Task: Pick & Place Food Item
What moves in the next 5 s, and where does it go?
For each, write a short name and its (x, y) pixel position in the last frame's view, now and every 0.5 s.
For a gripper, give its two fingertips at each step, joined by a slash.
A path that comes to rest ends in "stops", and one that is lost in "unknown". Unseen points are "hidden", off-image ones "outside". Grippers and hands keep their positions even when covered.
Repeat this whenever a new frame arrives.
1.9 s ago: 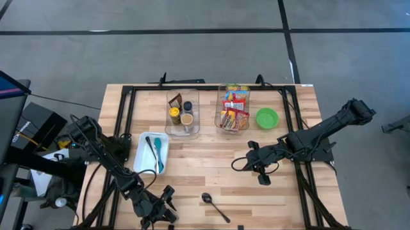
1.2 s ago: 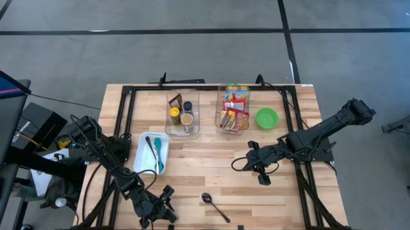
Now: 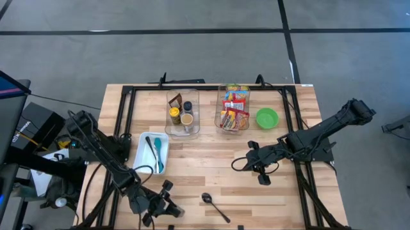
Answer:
dark spice container: (176, 210) (180, 185) (183, 154) (182, 129) (178, 125) (174, 122) (172, 121) (172, 120) (173, 120) (173, 120) (175, 124)
robot's left gripper: (176, 208)/(173, 214) (179, 186)/(176, 194) (184, 149)/(184, 156) (178, 120)/(180, 126) (172, 118)/(174, 124) (174, 120)/(176, 125) (172, 117)/(174, 121) (172, 118)/(174, 122) stops

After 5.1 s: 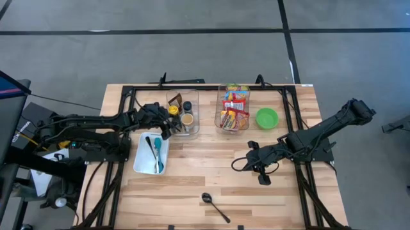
robot's left gripper: (174, 117)/(177, 123) (175, 115)/(177, 121) (173, 110)/(175, 114) (178, 128)/(178, 132) (173, 153)/(173, 154) (169, 161)/(169, 161) (172, 171)/(172, 171) (174, 177)/(174, 178) stops
robot's right gripper: (243, 170)/(243, 170) (243, 170)/(243, 170) (243, 170)/(243, 170) (243, 171)/(243, 171) (234, 172)/(234, 172) (232, 167)/(232, 167) (232, 166)/(232, 166) (227, 159)/(227, 159) (216, 170)/(216, 170) (212, 176)/(212, 176) (210, 192)/(210, 192)

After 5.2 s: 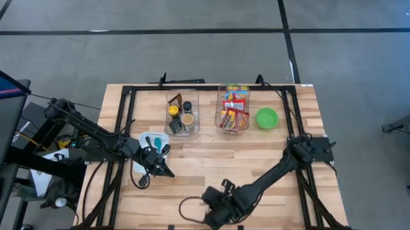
black spoon: hidden hidden hidden hidden (215, 207) (215, 207) (215, 207) (216, 206) (218, 201) (217, 197) (212, 205)
robot's right gripper: (211, 200)/(211, 200) (214, 207)/(214, 207) (213, 205)/(215, 203) (214, 206)/(217, 202) (215, 209)/(218, 204) (218, 214)/(221, 210) (219, 214)/(222, 210) (222, 210)/(222, 210) (224, 203)/(225, 202) (224, 197)/(224, 197) (216, 207)/(216, 207)

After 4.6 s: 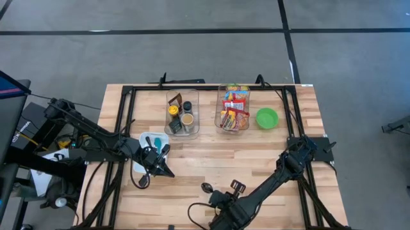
black spoon: (217, 197) (210, 207) (207, 205) (202, 200) (206, 194) (216, 187) (219, 178) (210, 178) (200, 185) (196, 183) (196, 183)
robot's left gripper: (174, 177)/(174, 177) (174, 177)/(174, 177) (174, 177)/(174, 177) (174, 177)/(174, 177) (174, 177)/(174, 177) (174, 177)/(174, 177) (176, 173)/(176, 173) (183, 173)/(183, 173) (189, 170)/(189, 171) (189, 169)/(187, 175) (188, 169)/(185, 175)
robot's right gripper: (224, 198)/(224, 197) (216, 207)/(216, 207) (217, 203)/(217, 203) (207, 201)/(207, 201) (212, 193)/(212, 193) (222, 187)/(222, 187) (224, 180)/(224, 180) (215, 181)/(215, 181) (204, 187)/(204, 187) (200, 187)/(200, 187) (200, 187)/(200, 187)

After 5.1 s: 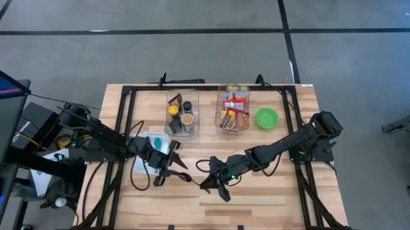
black spoon: (196, 183) (196, 183) (196, 183) (196, 183) (194, 182) (189, 179) (183, 169) (175, 159) (165, 152) (159, 149) (154, 149)
robot's left gripper: (187, 170)/(185, 176) (185, 170)/(183, 176) (185, 172)/(184, 174) (184, 173)/(184, 173) (185, 171)/(185, 171) (181, 168)/(181, 168) (174, 157)/(174, 157) (167, 146)/(167, 146) (157, 138)/(157, 139) (149, 133)/(149, 133) (145, 135)/(145, 135)
robot's right gripper: (200, 187)/(200, 187) (201, 188)/(201, 188) (200, 188)/(200, 188) (201, 190)/(200, 188) (201, 191)/(201, 187) (203, 193)/(202, 189) (204, 186)/(203, 182) (204, 182)/(204, 178) stops

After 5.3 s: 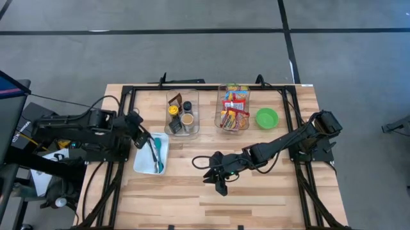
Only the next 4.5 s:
robot's left gripper: (145, 134)/(145, 134) (146, 137)/(146, 137) (146, 137)/(146, 137) (145, 136)/(146, 138) (160, 130)/(160, 132) (173, 120)/(173, 120) (174, 129)/(174, 129) stops
robot's right gripper: (204, 182)/(204, 178) (204, 182)/(204, 178) (204, 182)/(204, 178) (204, 182)/(204, 178) (204, 182)/(204, 178) (205, 178)/(206, 174) (204, 163)/(204, 163) (207, 147)/(207, 147) (218, 143)/(218, 143) (222, 156)/(222, 155)

